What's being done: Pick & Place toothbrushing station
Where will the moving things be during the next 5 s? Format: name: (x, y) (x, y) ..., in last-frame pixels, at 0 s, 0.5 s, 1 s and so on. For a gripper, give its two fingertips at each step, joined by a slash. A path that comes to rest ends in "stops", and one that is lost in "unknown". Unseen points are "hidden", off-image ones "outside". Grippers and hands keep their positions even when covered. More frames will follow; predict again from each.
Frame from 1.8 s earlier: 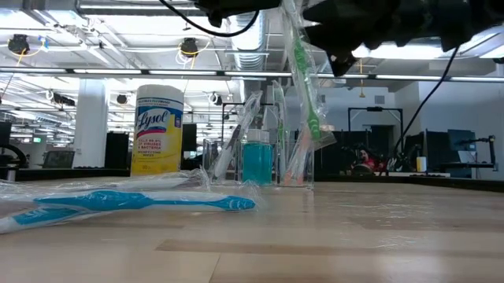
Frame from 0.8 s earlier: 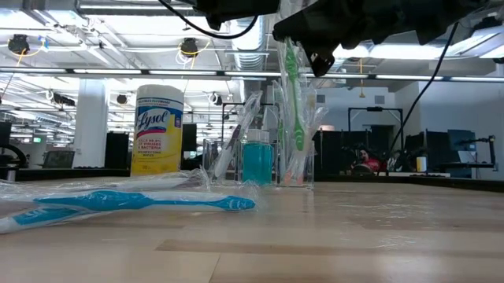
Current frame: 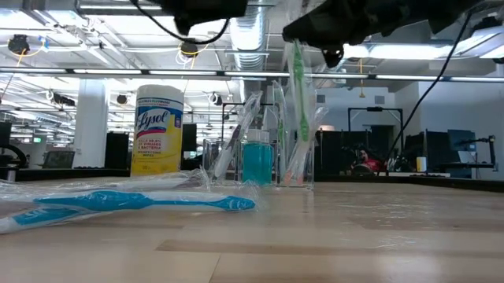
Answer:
green wrapped toothbrush: (300, 72) (295, 79) (293, 82) (291, 86) (288, 96) (284, 115) (281, 126) stops
robot's left gripper: (245, 10)/(246, 5) (212, 18)/(211, 12) (208, 15)/(207, 10) (208, 15)/(207, 10) (206, 20)/(205, 15) stops
robot's right gripper: (283, 35)/(283, 35) (281, 55)/(281, 56) (285, 54)/(285, 54) (284, 58)/(284, 59) (276, 77)/(276, 78) (274, 87)/(275, 88) (268, 104)/(268, 104) (266, 106)/(268, 108) (274, 102)/(275, 104) (281, 99)/(285, 105) (308, 88)/(309, 96)

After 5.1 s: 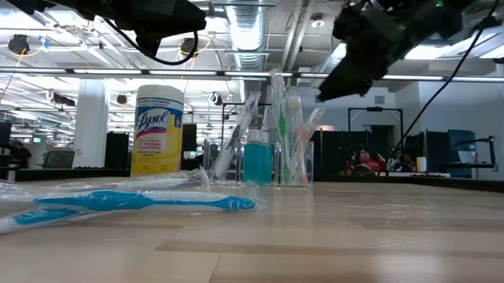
blue wrapped toothbrush: hidden hidden hidden hidden hidden hidden hidden hidden (485, 200) (449, 114) (391, 63)
robot's left gripper: (204, 23)/(203, 18) (204, 23)/(203, 17) (204, 22)/(204, 16) (205, 20)/(204, 14) (206, 18)/(205, 11) (206, 17)/(205, 11) (206, 17)/(205, 11) (206, 17)/(205, 11) (205, 10)/(203, 3) (205, 6)/outside (210, 12)/(209, 3)
robot's right gripper: (317, 90)/(317, 98) (378, 90)/(366, 103) (498, 91)/(467, 109) outside outside outside outside outside outside outside (443, 89)/(443, 89)

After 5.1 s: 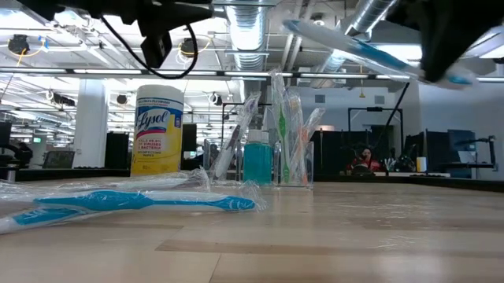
blue wrapped toothbrush: (378, 55) (324, 39) (270, 24) (217, 8) (233, 6) (249, 4) (246, 4) (221, 5) (185, 6) (175, 24) (195, 48)
robot's left gripper: (211, 13)/(210, 2) (213, 15)/outside (212, 18)/outside (208, 20)/outside (216, 37)/(216, 13) (228, 40)/(228, 16) (225, 14)/outside (219, 15)/outside (215, 9)/(215, 3) (212, 29)/(212, 27) (226, 44)/(226, 42)
robot's right gripper: (427, 82)/(427, 82) (363, 74)/(363, 74) (293, 34)/(293, 34) (262, 22)/(262, 22) (245, 14)/(245, 14) outside (252, 9)/(252, 9) (247, 14)/(247, 14) (244, 16)/(244, 15) (247, 21)/(243, 15) (271, 28)/(265, 20)

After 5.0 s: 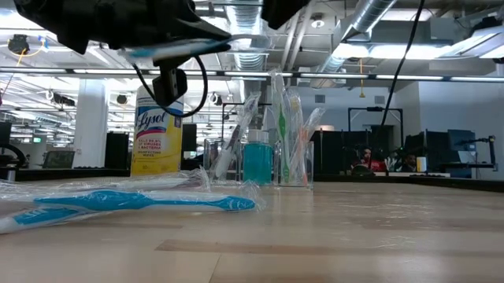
blue wrapped toothbrush: (195, 48) (208, 60) (209, 61) (210, 61) (208, 56) (216, 72) (227, 94) (233, 108) (233, 111) (236, 121) (241, 130)
robot's left gripper: (226, 44)/(226, 42) (231, 53)/(231, 51) (236, 57)/(236, 56) (231, 48)/(231, 47) (218, 43)/(218, 42) (226, 61)/(226, 60) (242, 82)/(242, 82) (242, 95)/(243, 95) (242, 99)/(243, 98) (243, 102)/(246, 100) (242, 103)/(248, 97)
robot's right gripper: (271, 28)/(265, 20) (295, 35)/(292, 29) (313, 57)/(310, 49) (346, 50)/(348, 44) (361, 36)/(362, 40) (362, 42)/(363, 45) (363, 45)/(364, 47) stops

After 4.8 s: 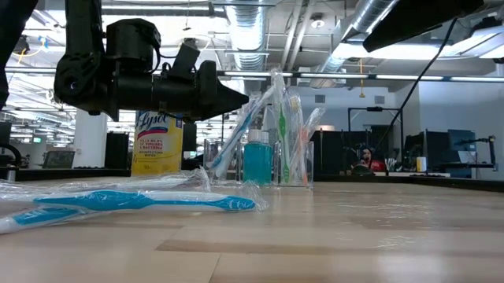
robot's left gripper: (242, 104)/(248, 99) (245, 102)/(250, 97) (256, 103)/(261, 100) (257, 103)/(257, 103) (243, 101)/(243, 101) (226, 110)/(226, 110) (224, 112)/(225, 111) (214, 120)/(217, 118) (200, 111)/(199, 107) (141, 112)/(133, 102) (62, 115)/(48, 98)

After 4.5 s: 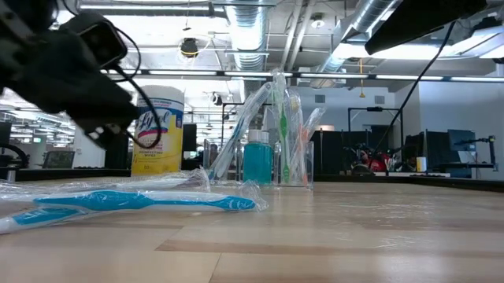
blue wrapped toothbrush: (126, 200) (126, 200) (126, 200) (126, 200) (126, 200) (126, 200) (127, 199) (129, 198) (131, 190) (139, 155) (146, 119)
white and blue wrapped toothbrush: (55, 215) (55, 215) (55, 215) (55, 215) (55, 215) (55, 215) (57, 216) (59, 216) (62, 216) (66, 217) (71, 217)
robot's left gripper: (141, 112)/(133, 102) (62, 115)/(48, 98) outside outside outside outside outside outside outside outside outside

